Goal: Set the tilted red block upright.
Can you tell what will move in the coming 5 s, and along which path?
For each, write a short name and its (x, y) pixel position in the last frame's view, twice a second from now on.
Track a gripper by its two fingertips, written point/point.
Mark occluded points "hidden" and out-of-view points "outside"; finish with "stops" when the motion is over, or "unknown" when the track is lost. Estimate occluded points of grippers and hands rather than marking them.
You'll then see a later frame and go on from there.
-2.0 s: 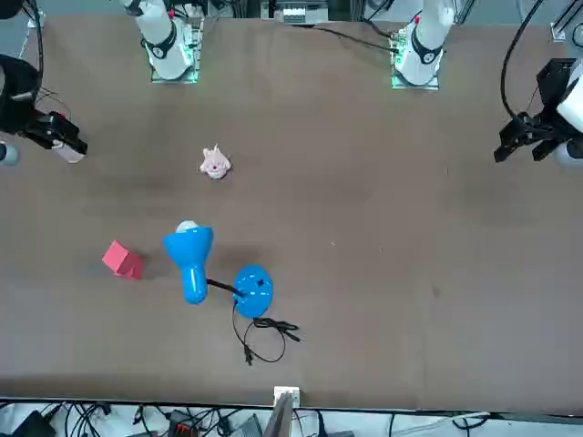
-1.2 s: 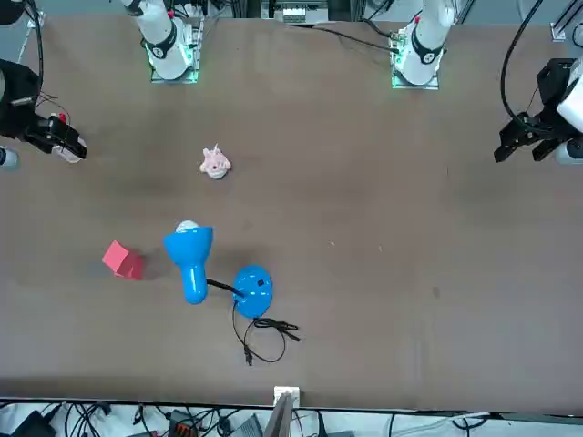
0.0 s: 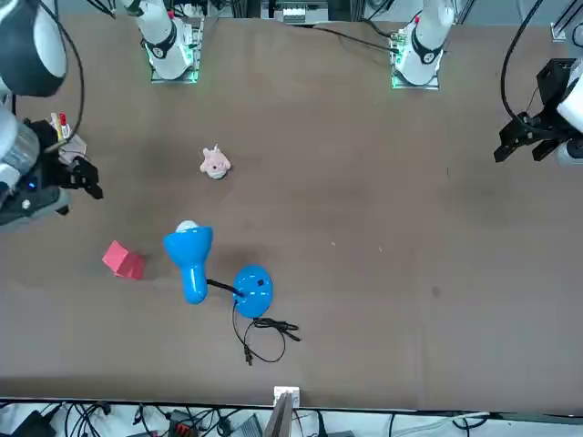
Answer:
left gripper: (100, 196)/(65, 212) (113, 209)/(85, 239) (121, 229)/(100, 264) (123, 238)/(107, 272) (123, 240)/(107, 273) (124, 242)/(107, 274) (124, 246)/(106, 277) (125, 246)/(108, 277) stops

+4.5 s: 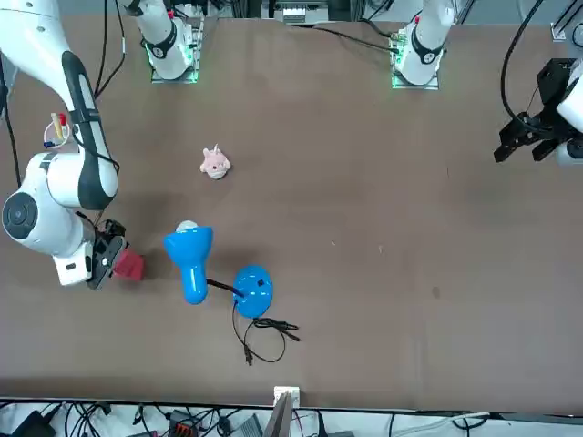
left gripper: (127, 245)/(110, 276) (126, 245)/(111, 275) (126, 246)/(112, 274) (123, 247)/(110, 269) (121, 248)/(111, 261) (122, 249)/(115, 255) (122, 254)/(117, 259) (123, 258)/(118, 262) (125, 259)/(120, 263) stops

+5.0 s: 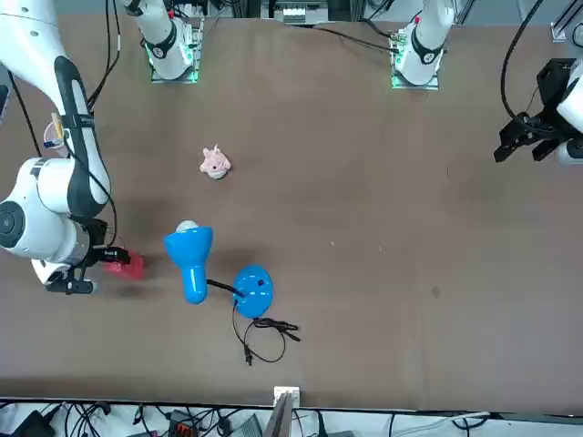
left gripper: (129, 258)/(125, 263) (129, 258)/(124, 263) (129, 259)/(124, 264) (129, 259)/(124, 264) (130, 259)/(125, 264) (130, 259)/(126, 264) (132, 259)/(128, 264) (132, 259)/(128, 264) (123, 251)/(117, 252) (114, 243)/(107, 241) (109, 239)/(102, 235)

